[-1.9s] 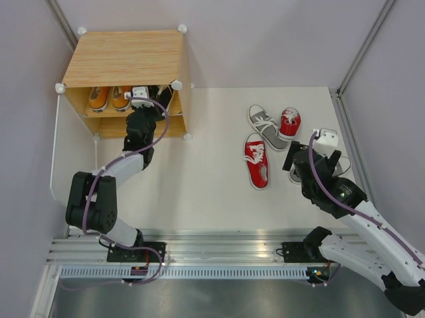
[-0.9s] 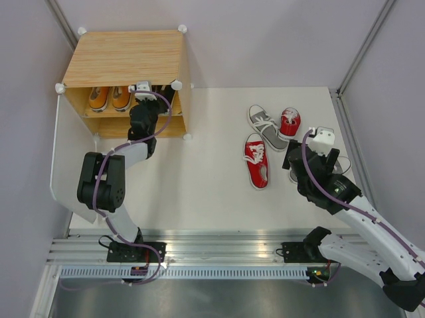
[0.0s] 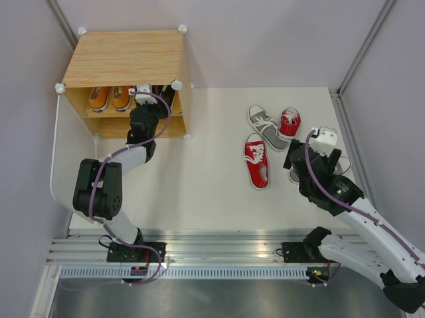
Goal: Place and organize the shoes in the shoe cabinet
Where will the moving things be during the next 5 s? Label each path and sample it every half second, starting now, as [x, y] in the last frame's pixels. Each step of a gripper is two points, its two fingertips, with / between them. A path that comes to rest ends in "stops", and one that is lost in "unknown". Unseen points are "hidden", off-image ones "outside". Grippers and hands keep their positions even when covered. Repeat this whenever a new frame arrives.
red sneaker: [256, 161] [256, 161] [256, 161] [256, 161] [256, 161] [256, 161] [256, 161] [256, 161] [256, 161] [254, 162] [210, 162]
robot's left gripper: [157, 98]/[168, 97] [161, 101]/[163, 101] [165, 94]/[165, 94] [160, 99]/[168, 99] [147, 108]/[165, 107] [159, 148]/[178, 146] [222, 178]/[241, 181] [260, 181]/[276, 186] [258, 176]/[271, 180] [255, 177]/[255, 177] [214, 175]/[214, 175]
robot's right gripper: [294, 154]/[321, 160] [295, 153]/[322, 160] [295, 153]/[322, 160] [295, 153]/[322, 160] [292, 154]/[318, 159] [288, 156]/[314, 161] [289, 158]/[314, 165] [293, 160]/[318, 167] [294, 161]/[320, 168] [293, 161]/[319, 168] [291, 161]/[316, 167]

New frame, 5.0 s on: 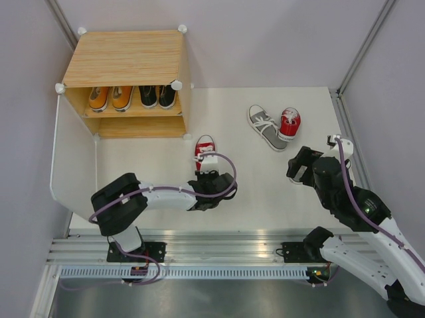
red sneaker: [207, 162] [180, 169] [156, 163] [142, 155] [133, 145] [128, 128] hidden hidden hidden hidden hidden
robot's left gripper: [208, 176]/[208, 176] [183, 183]/[183, 183] [160, 171]/[160, 171] [150, 158]/[150, 158] [138, 146]/[138, 146] [133, 135]/[133, 135] [123, 126]/[124, 126] [113, 125]/[123, 121] [119, 139]/[129, 134] [124, 136]/[124, 136] [118, 129]/[118, 129]
robot's right gripper: [290, 161]/[315, 167] [286, 160]/[310, 165] [286, 159]/[311, 164] [287, 159]/[313, 164] [288, 159]/[314, 164] [287, 158]/[313, 163] [283, 157]/[309, 159] [282, 153]/[309, 156] stops

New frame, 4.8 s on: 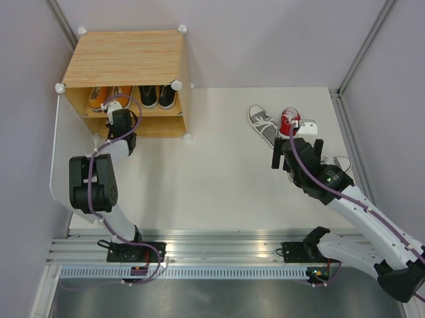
robot's left gripper: [121, 133]/[121, 133] [114, 129]/[114, 129] [113, 126]/[114, 125] [107, 127]/[110, 126] [105, 129]/[112, 126] [108, 128]/[111, 127] [107, 127]/[111, 126] [108, 132]/[112, 131] [109, 133]/[113, 131] [109, 133]/[114, 131] [113, 134]/[117, 132]

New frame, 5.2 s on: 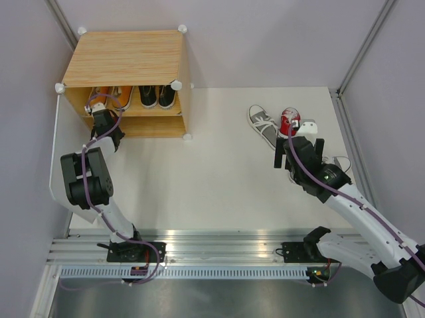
red sneaker: [290, 124] [290, 124] [290, 124] [290, 124] [290, 124] [290, 124] [290, 124] [289, 125] [292, 123] [290, 129] [289, 133]
robot's left gripper: [113, 135]/[118, 133] [114, 141]/[119, 137] [113, 138]/[117, 134] [112, 132]/[115, 128] [113, 133]/[118, 127] [112, 142]/[124, 128] [135, 157]/[153, 147] [150, 168]/[169, 162] stops
robot's right gripper: [282, 155]/[307, 156] [281, 157]/[307, 157] [282, 157]/[308, 158] [283, 158]/[309, 158] [283, 158]/[309, 158] [282, 146]/[308, 147] [283, 122]/[306, 129] [284, 126]/[300, 133] [288, 126]/[300, 131] [291, 121]/[300, 125] [291, 134]/[295, 136]

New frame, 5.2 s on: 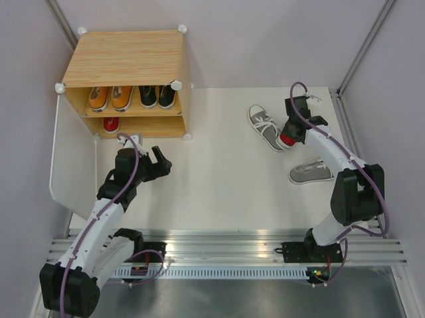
red sneaker: [289, 134] [286, 130] [275, 127] [233, 130] [215, 154] [214, 158] [214, 158] [214, 158] [214, 158] [214, 157] [213, 161]
robot's left gripper: [150, 169]/[170, 163] [150, 169]/[170, 163] [150, 169]/[170, 163] [150, 169]/[170, 163] [151, 170]/[170, 164] [176, 178]/[195, 179] [202, 176]/[220, 181] [205, 169]/[220, 171] [205, 170]/[219, 171] [209, 170]/[216, 170] [212, 170]/[212, 170]
robot's right gripper: [289, 133]/[295, 136] [287, 135]/[287, 135] [285, 116]/[285, 116] [235, 126]/[235, 126] [205, 163]/[209, 162] [211, 151]/[234, 151] [265, 157]/[291, 161] [281, 166]/[308, 171] [280, 167]/[306, 171] [279, 168]/[305, 171] [282, 169]/[308, 173]

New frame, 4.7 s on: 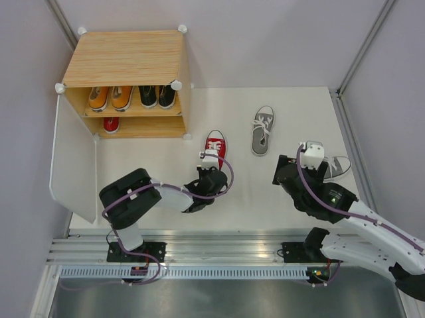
red sneaker: [214, 157] [211, 164] [200, 170] [189, 174] [183, 169] [169, 158] [156, 148] [144, 138] [139, 131] [135, 125] [134, 124]
robot's left gripper: [214, 169]/[214, 169] [209, 173]/[209, 173] [198, 180]/[198, 180] [184, 184]/[184, 184] [178, 179]/[178, 179] [162, 169]/[162, 169] [156, 153]/[156, 153] [146, 138]/[146, 138] [140, 137]/[140, 137] [135, 129]/[135, 129] [130, 126]/[137, 123]
robot's right gripper: [280, 169]/[306, 173] [285, 168]/[310, 174] [287, 168]/[312, 174] [286, 168]/[311, 173] [287, 168]/[312, 173] [289, 168]/[315, 173] [287, 168]/[313, 172] [286, 167]/[312, 170] [284, 166]/[310, 169] [281, 165]/[308, 167] [272, 164]/[297, 166]

